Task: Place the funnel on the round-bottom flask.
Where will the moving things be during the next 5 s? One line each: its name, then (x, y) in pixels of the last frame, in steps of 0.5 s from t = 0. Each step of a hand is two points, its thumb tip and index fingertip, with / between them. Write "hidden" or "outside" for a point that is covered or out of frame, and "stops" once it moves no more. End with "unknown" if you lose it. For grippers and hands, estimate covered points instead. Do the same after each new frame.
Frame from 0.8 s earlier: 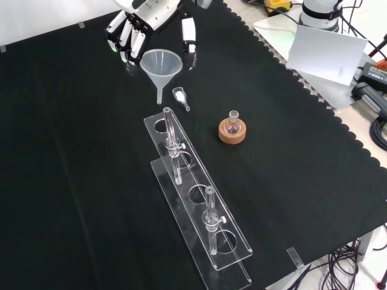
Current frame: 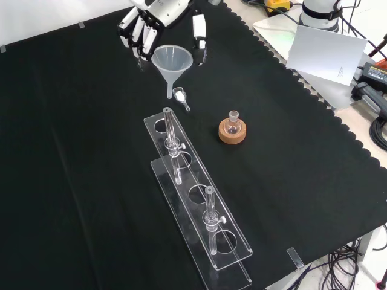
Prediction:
translucent plastic funnel: (172, 63) (182, 63) (193, 63) (206, 68) (219, 73) (227, 79) (229, 81) (232, 83) (233, 85) (231, 88) (229, 91)
white five-fingered robot hand: (199, 62)/(143, 67) (208, 61)/(154, 67) (218, 60)/(166, 66) (231, 65)/(180, 70) (243, 70)/(194, 76) (251, 76)/(203, 83) (253, 77)/(205, 85) (255, 79)/(208, 87) (255, 80)/(209, 89) (253, 84)/(207, 92) (251, 87)/(205, 95)

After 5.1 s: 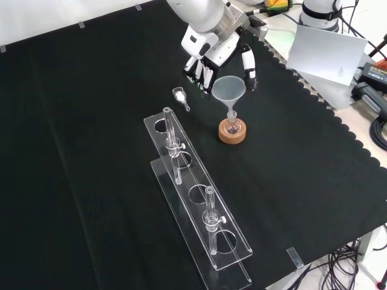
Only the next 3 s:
translucent plastic funnel: (229, 92) (229, 91) (231, 97) (233, 100) stops
white five-fingered robot hand: (250, 88)/(205, 96) (251, 87)/(206, 95) (253, 92)/(208, 101) (255, 96)/(210, 104) (255, 97)/(210, 105) (257, 99)/(212, 106) (258, 98)/(208, 106)

